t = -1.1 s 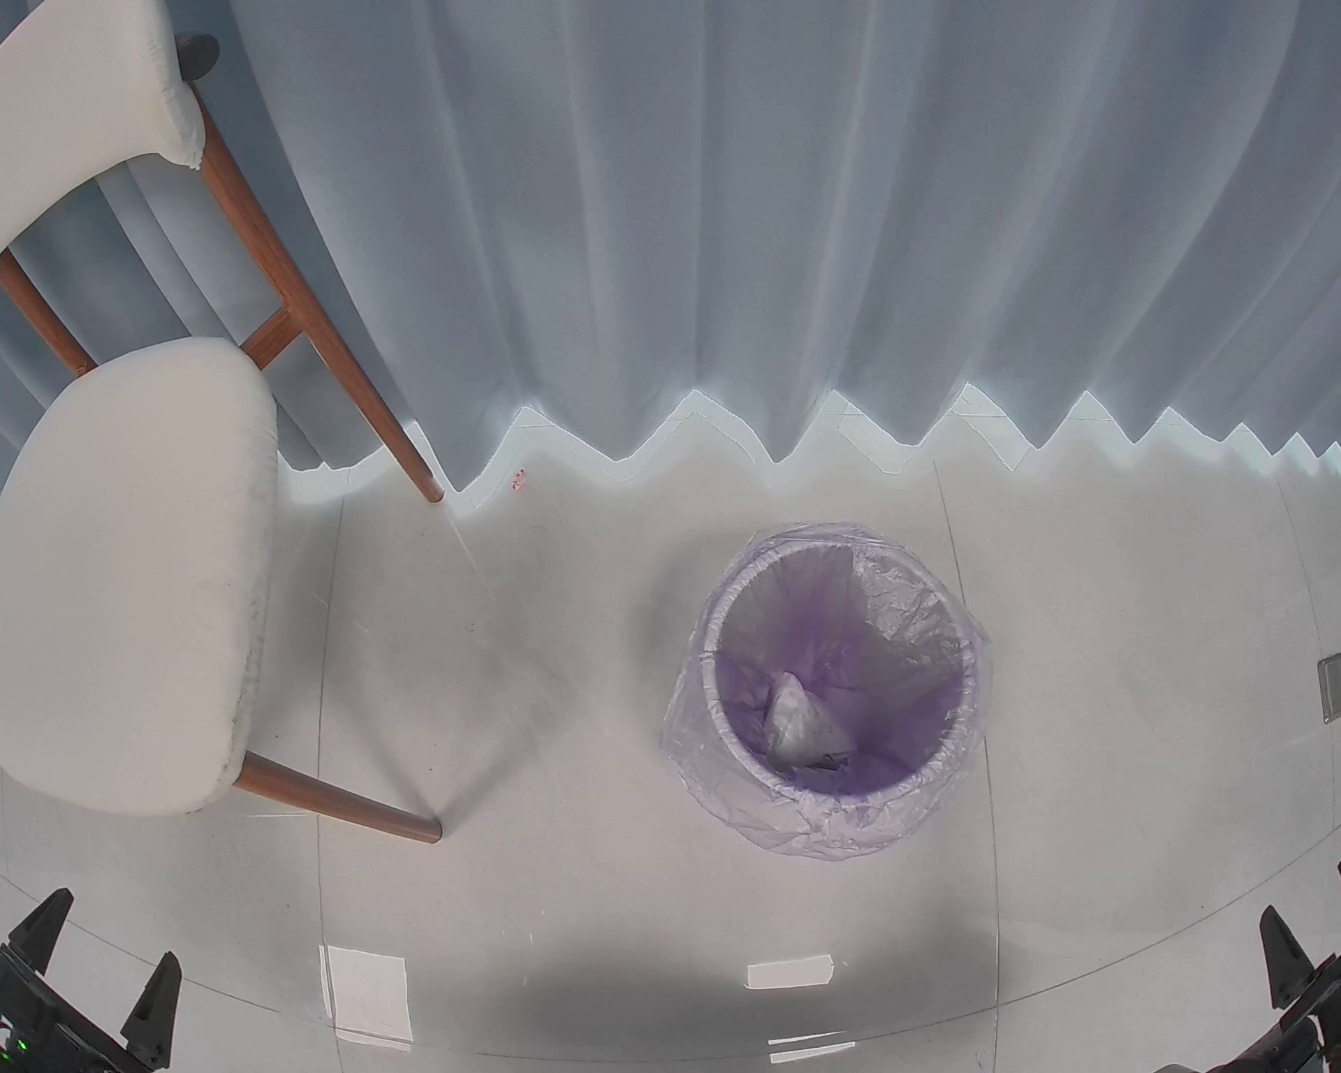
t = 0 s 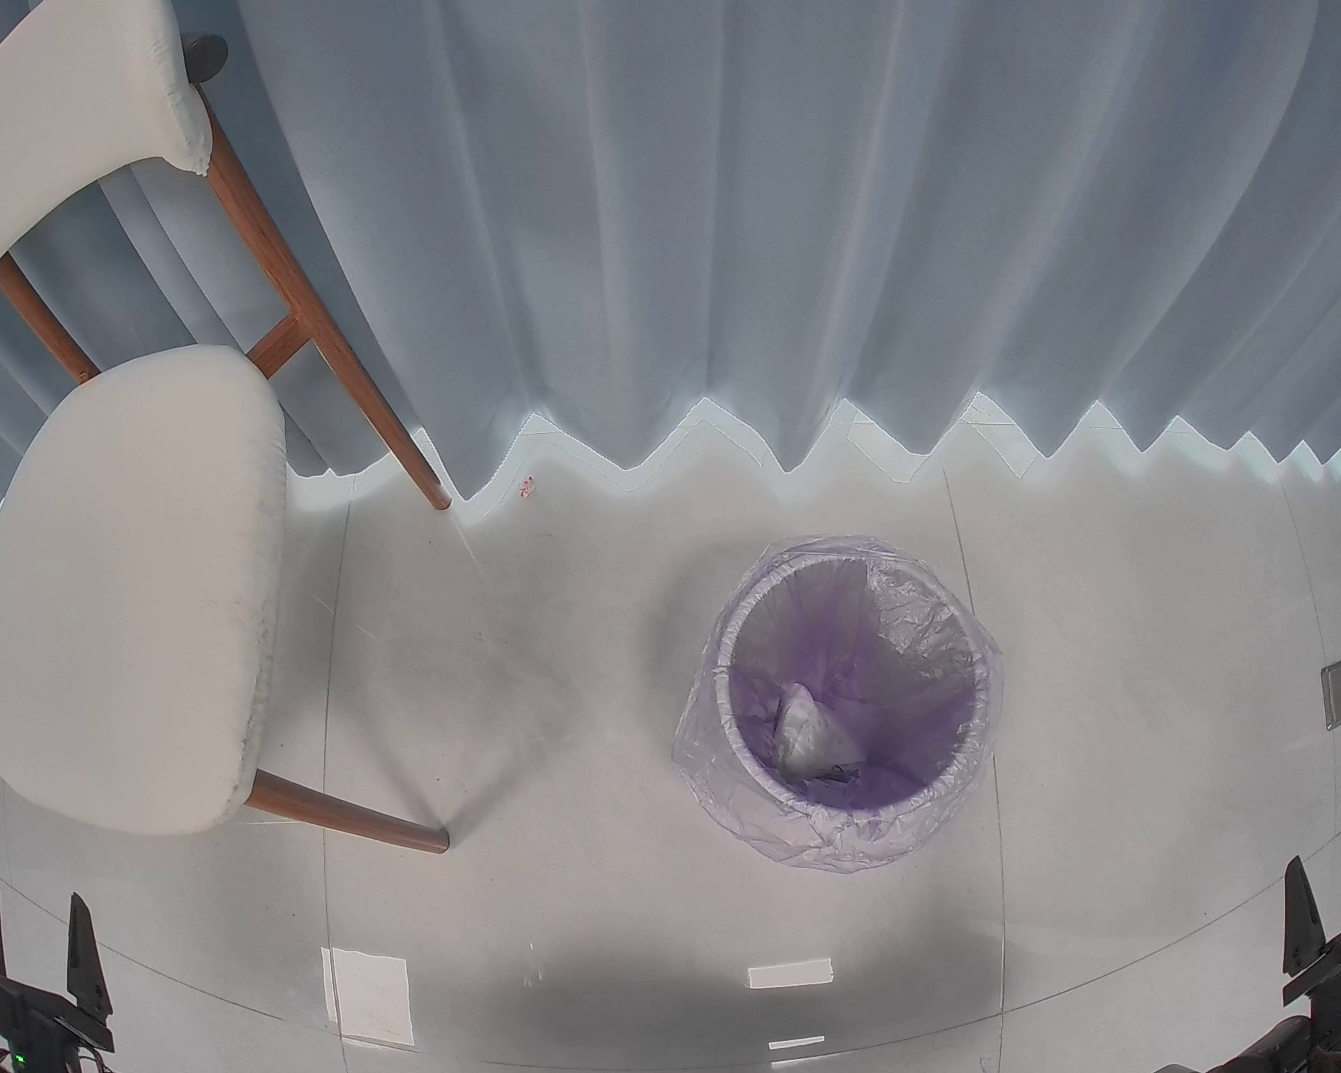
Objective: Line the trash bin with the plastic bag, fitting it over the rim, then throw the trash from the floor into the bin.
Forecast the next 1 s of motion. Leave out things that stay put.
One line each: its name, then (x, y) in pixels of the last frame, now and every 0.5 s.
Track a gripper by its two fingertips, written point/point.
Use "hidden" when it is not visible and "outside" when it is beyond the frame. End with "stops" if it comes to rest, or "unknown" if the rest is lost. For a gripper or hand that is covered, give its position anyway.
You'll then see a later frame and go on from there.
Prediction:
robot's left gripper: outside/(82, 901) (57, 895)/(140, 936) (65, 894)/(164, 957)
robot's right gripper: (1296, 865)/outside (1282, 878)/outside (1263, 897)/(1337, 849)

